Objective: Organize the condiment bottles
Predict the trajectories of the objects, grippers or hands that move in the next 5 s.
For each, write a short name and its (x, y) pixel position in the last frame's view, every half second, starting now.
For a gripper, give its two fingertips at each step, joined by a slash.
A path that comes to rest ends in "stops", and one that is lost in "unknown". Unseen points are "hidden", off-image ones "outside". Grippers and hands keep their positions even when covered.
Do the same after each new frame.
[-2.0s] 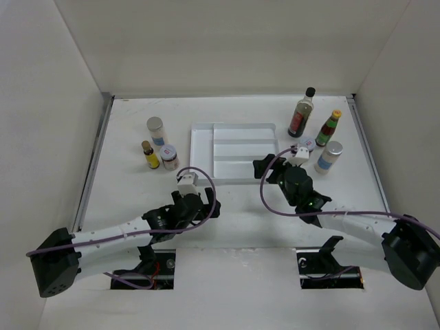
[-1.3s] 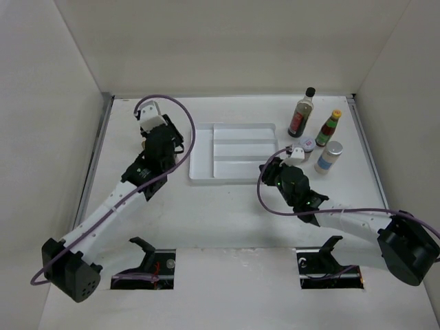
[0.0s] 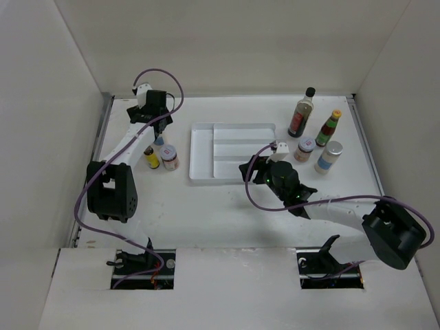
tall silver-lidded shaker with blue label: (157, 132) (157, 132) (163, 107) hidden (202, 127) stops
short white-lidded spice jar: (169, 157) (169, 157) (169, 157) (169, 157) (169, 157) hidden hidden hidden hidden (186, 146) hidden
robot's left gripper: (142, 128)/(161, 121) (148, 128)/(162, 123) (160, 97)/(176, 91) (193, 110)/(208, 108) (195, 121)/(210, 120) (187, 120)/(209, 116) (159, 161)/(180, 154) (159, 158)/(179, 150) (162, 153)/(177, 148) (174, 141)/(190, 136) (192, 143)/(208, 140)

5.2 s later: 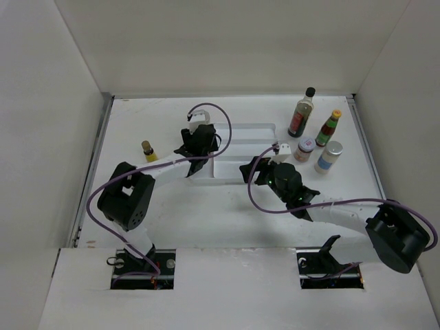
short white-lidded spice jar: (305, 148) (305, 148) (305, 148) (305, 148) (305, 148) (304, 148) (277, 147) hidden hidden (202, 166) (202, 166)
robot's left gripper: (195, 143)/(210, 141) (191, 139)/(215, 135) (178, 171)/(198, 166) (176, 170)/(195, 165) (178, 171)/(197, 166) (178, 171)/(197, 166) (175, 168)/(193, 163) (155, 163)/(173, 152) (150, 167)/(167, 154) (150, 165)/(167, 152) (141, 151)/(155, 140)
robot's right gripper: (240, 166)/(257, 165) (258, 159)/(264, 159) (300, 140)/(320, 150) (297, 133)/(318, 141) (303, 138)/(321, 145) (300, 141)/(316, 147) (286, 134)/(302, 138) (201, 155)/(218, 150) (195, 163)/(210, 158) (194, 158)/(215, 151) (252, 151)/(264, 149)

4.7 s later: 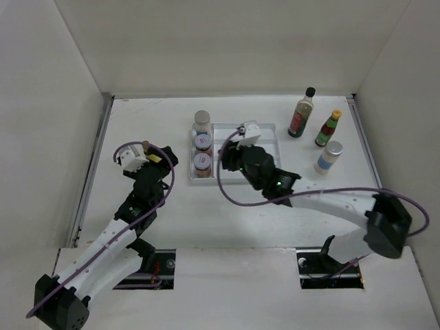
small yellow-labelled bottle: (151, 155) hidden (151, 155) (151, 155) (185, 119) (221, 93) (227, 122) stops
robot's left gripper: (150, 160)/(167, 147) (137, 142)/(152, 129) (137, 143)/(151, 134) (141, 146)/(149, 141) (140, 127)/(147, 122) (209, 77)/(217, 75) (222, 108)/(229, 107) (216, 113)/(227, 111) (208, 110)/(232, 106) (197, 146)/(201, 145) (151, 176)/(164, 168)
robot's right gripper: (219, 150)/(229, 147) (253, 159)/(271, 158) (247, 159)/(265, 158) (244, 164)/(262, 162) (244, 163)/(262, 162) (246, 162)/(264, 161) (250, 158)/(268, 158) (250, 158)/(269, 159) (254, 158)/(269, 158) (266, 139)/(273, 140) (300, 91)/(323, 99)

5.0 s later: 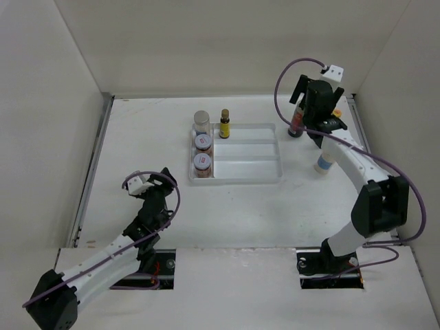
tall dark bottle with black cap and red label: (301, 114) (302, 114) (297, 113) (262, 116) (253, 116) (250, 117) stops
green-labelled sauce bottle with yellow cap: (328, 129) (328, 129) (328, 129) (328, 129) (328, 129) (328, 129) (328, 129) (328, 129) (328, 129) (323, 127) (291, 120)
robot's left gripper: (151, 176)/(165, 168) (153, 178)/(170, 167) (154, 177)/(172, 166) (156, 177)/(174, 166) (156, 178)/(174, 166) (157, 177)/(175, 167) stops
robot's right gripper: (300, 91)/(323, 99) (304, 92)/(313, 95) (302, 85)/(311, 87) (259, 82)/(268, 82) (248, 93)/(257, 93) (239, 96)/(258, 97) (316, 89)/(338, 101) (327, 114)/(347, 124) (335, 110)/(344, 114) (334, 110)/(342, 113) (296, 96)/(305, 98)

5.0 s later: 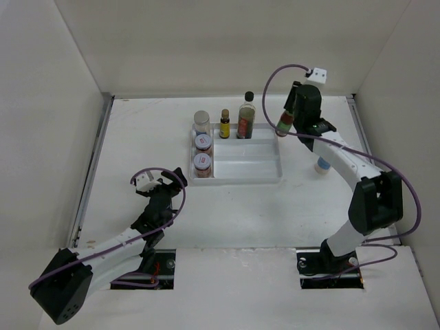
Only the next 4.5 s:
green-labelled sauce bottle with yellow cap: (288, 119) (274, 111) (263, 122) stops
tall silver-lidded shaker with blue label: (329, 157) (329, 157) (329, 157) (329, 157) hidden (315, 150) (287, 148) (247, 156) (222, 162) (222, 162)
robot's left gripper: (160, 177)/(178, 167) (160, 177)/(178, 167) (160, 177)/(178, 167) (160, 177)/(178, 167) (161, 178)/(179, 168) (162, 178)/(180, 168) (162, 178)/(180, 169) (162, 178)/(180, 168) (160, 177)/(179, 167) (150, 176)/(169, 163)
robot's right gripper: (293, 95)/(302, 97) (275, 92)/(284, 93) (263, 104)/(272, 105) (277, 103)/(298, 109) (330, 135)/(352, 148) (326, 145)/(341, 152) (256, 128)/(273, 129) (215, 148)/(230, 144) (210, 154)/(232, 150) (282, 138)/(303, 147)

